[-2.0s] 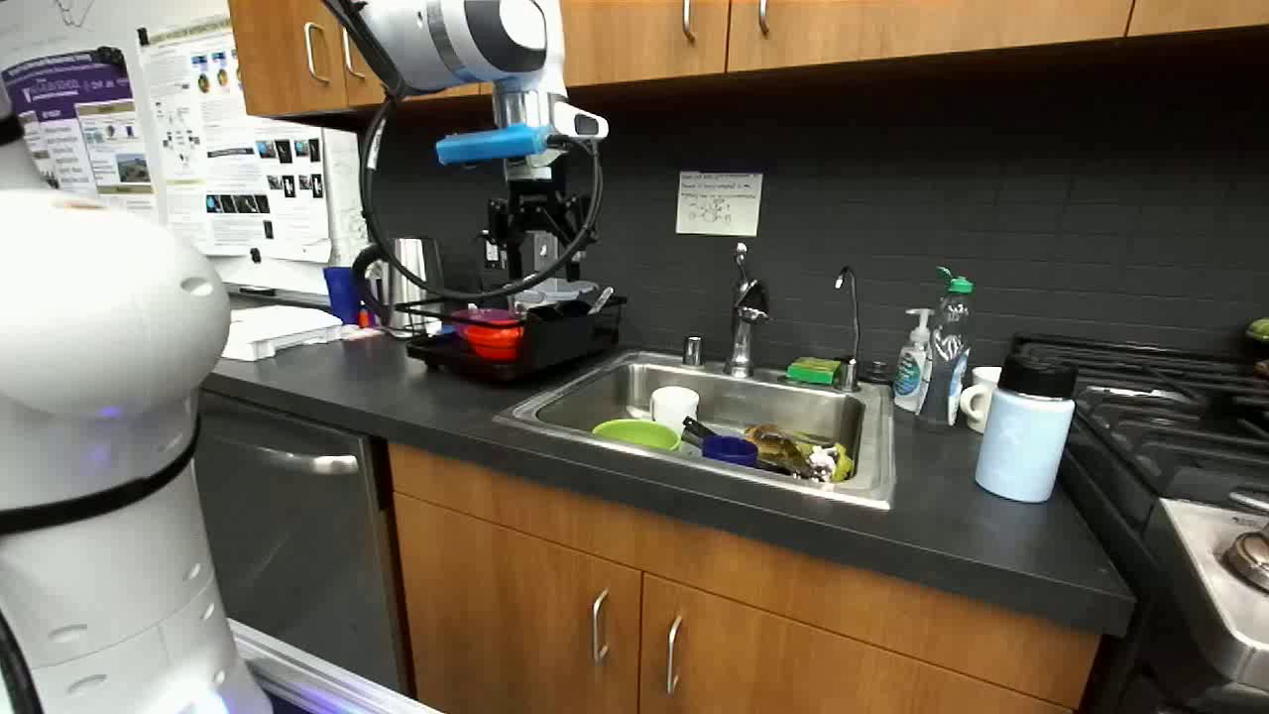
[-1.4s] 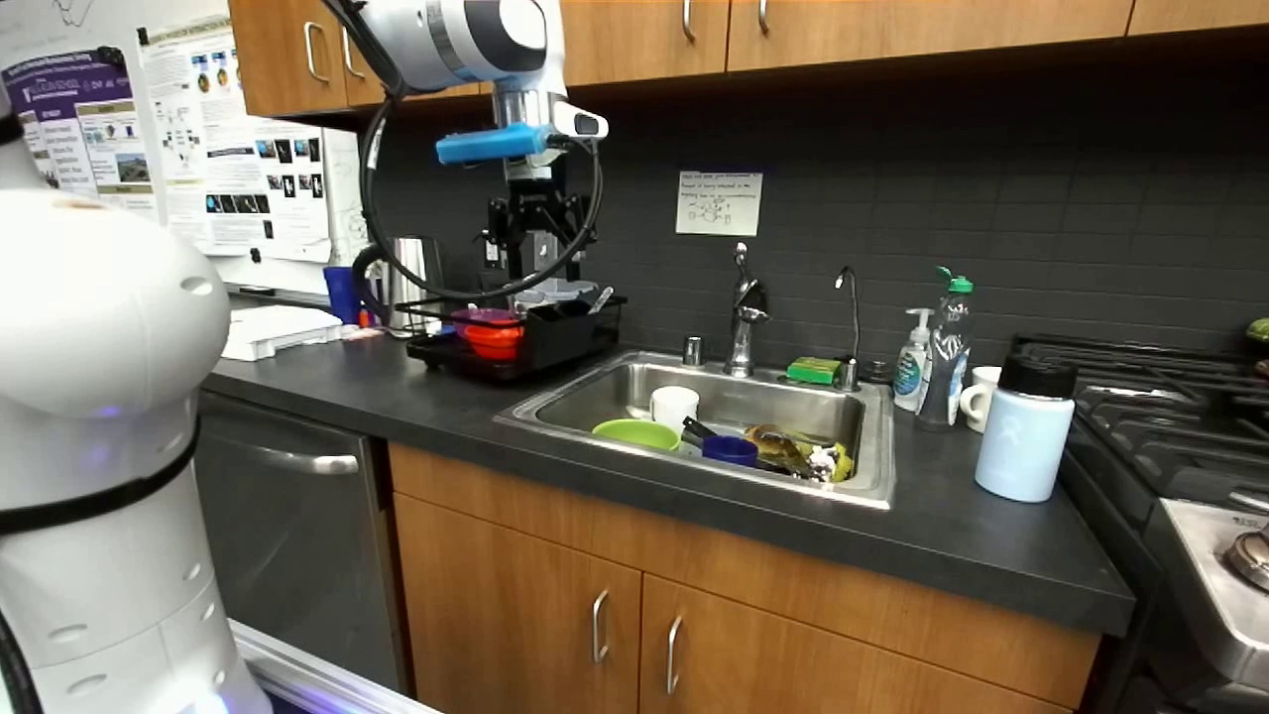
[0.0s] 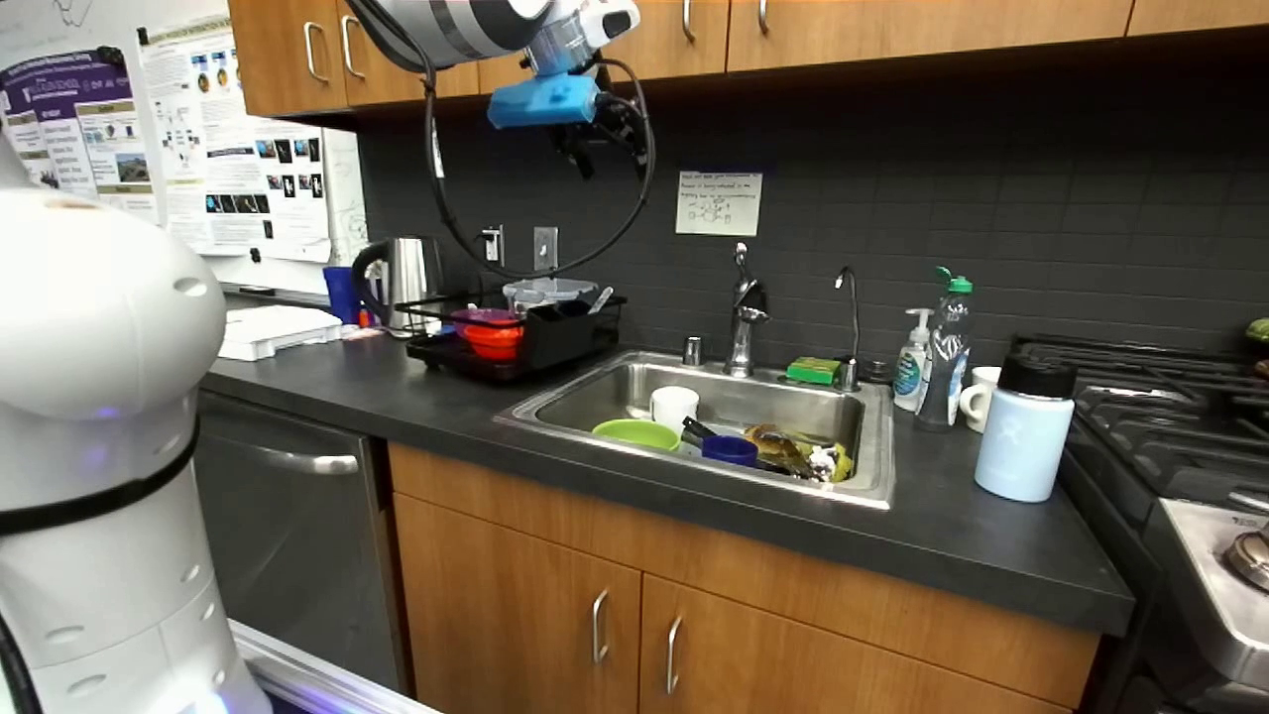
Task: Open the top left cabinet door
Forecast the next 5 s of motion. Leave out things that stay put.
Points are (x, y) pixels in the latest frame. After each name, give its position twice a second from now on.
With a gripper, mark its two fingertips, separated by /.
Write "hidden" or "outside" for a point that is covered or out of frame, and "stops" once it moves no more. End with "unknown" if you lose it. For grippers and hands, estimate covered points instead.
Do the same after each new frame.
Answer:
gripper: (642, 177)/(591, 177) (628, 89)/(577, 90) (628, 38)/(575, 43) (643, 4)/(589, 11) outside/(593, 2) stops

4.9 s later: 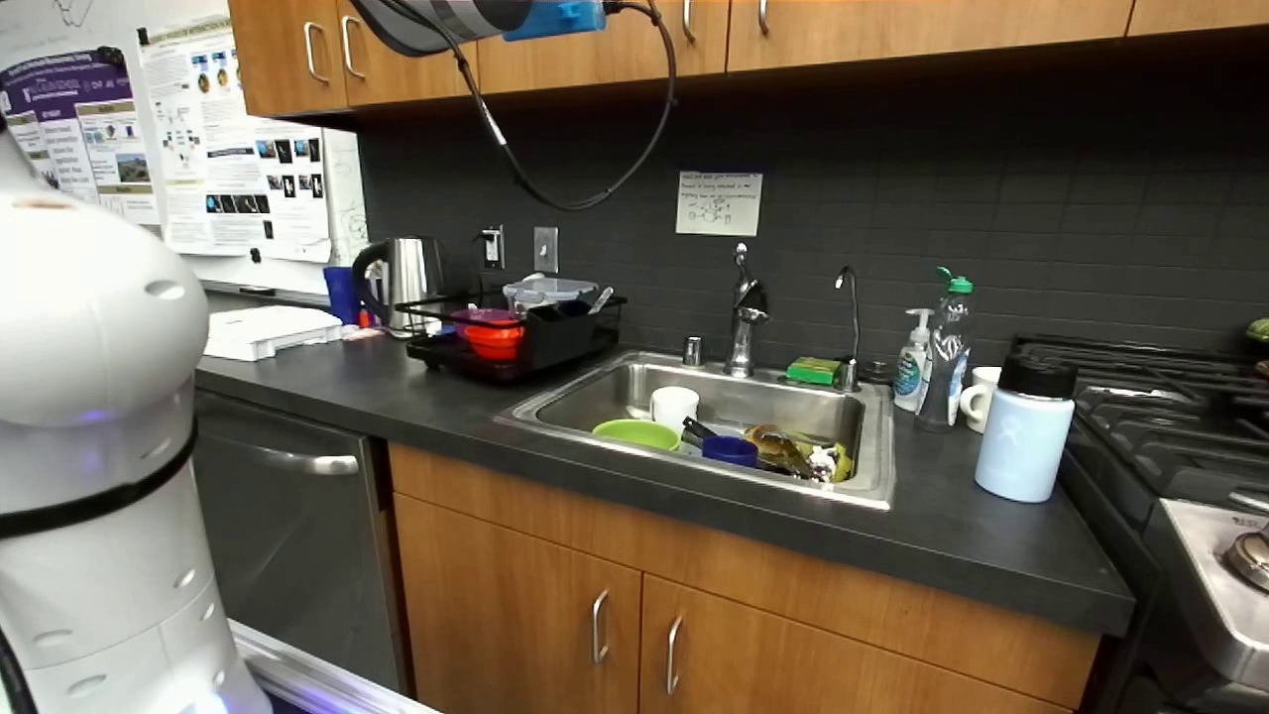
gripper: outside/(597, 2) outside outside outside outside outside outside outside outside outside (671, 4)/(657, 4)

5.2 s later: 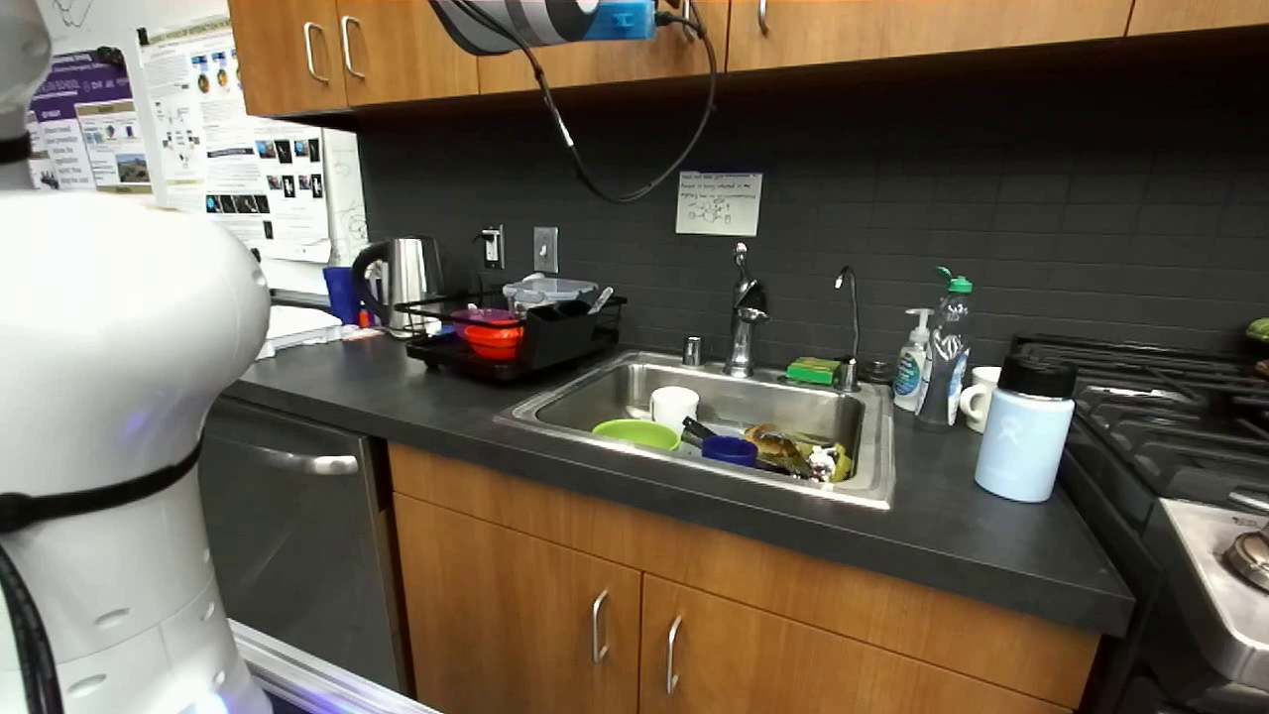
gripper: (674, 3)/(655, 4) (680, 1)/(637, 5) (683, 4)/(633, 10) (685, 5)/(634, 12) (686, 5)/(635, 12) (682, 6)/(632, 12) (684, 5)/(634, 11) (684, 3)/(634, 12) outside/(629, 6) outside outside

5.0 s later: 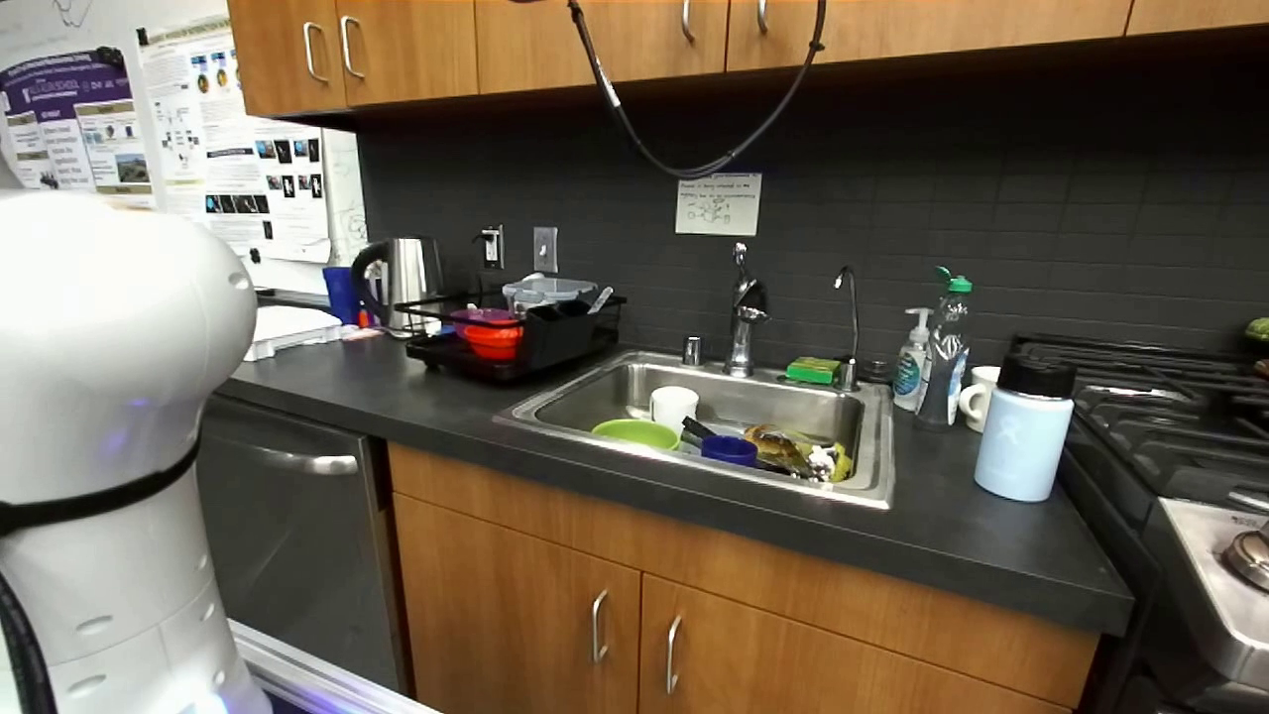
gripper: outside outside outside outside outside outside outside outside outside (684, 2)/(628, 1) (682, 12)/(626, 12)

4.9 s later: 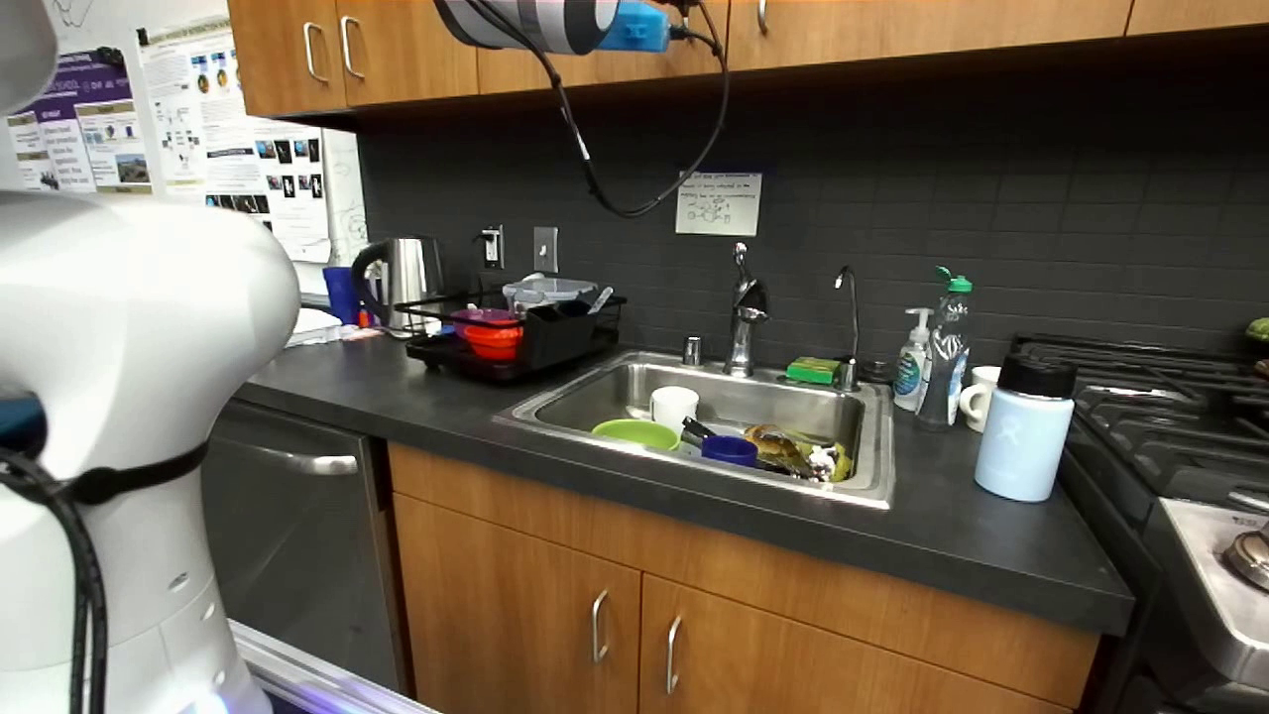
wooden cabinet door: (599, 42) (599, 42) (599, 42) (599, 42) (599, 42) (599, 42) (597, 41) (590, 39) (576, 36) (560, 34) (549, 32)
gripper: (682, 11)/(626, 10) (688, 6)/(632, 8) (699, 2)/(643, 8) outside outside outside outside outside outside outside outside

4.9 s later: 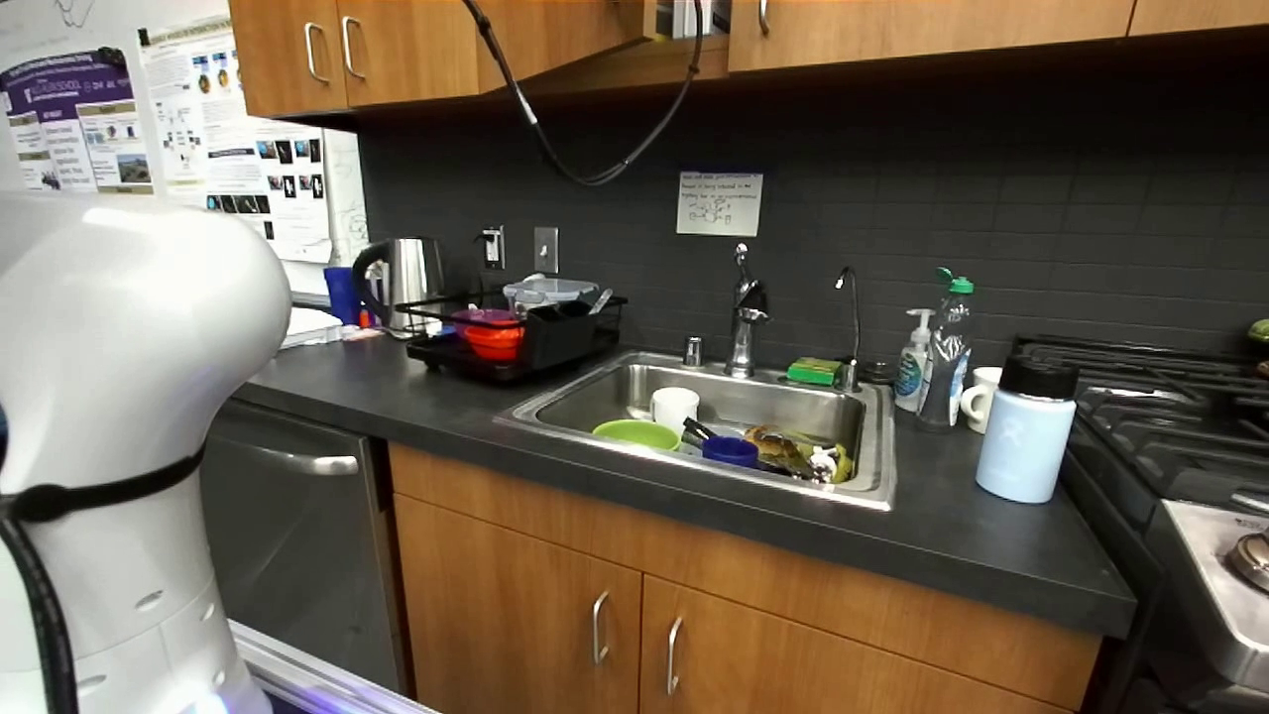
wooden cabinet door: (551, 32) (536, 32) (509, 32) (498, 32) (488, 32) (480, 34) (471, 34) (460, 34) (446, 31) (432, 30) (420, 30)

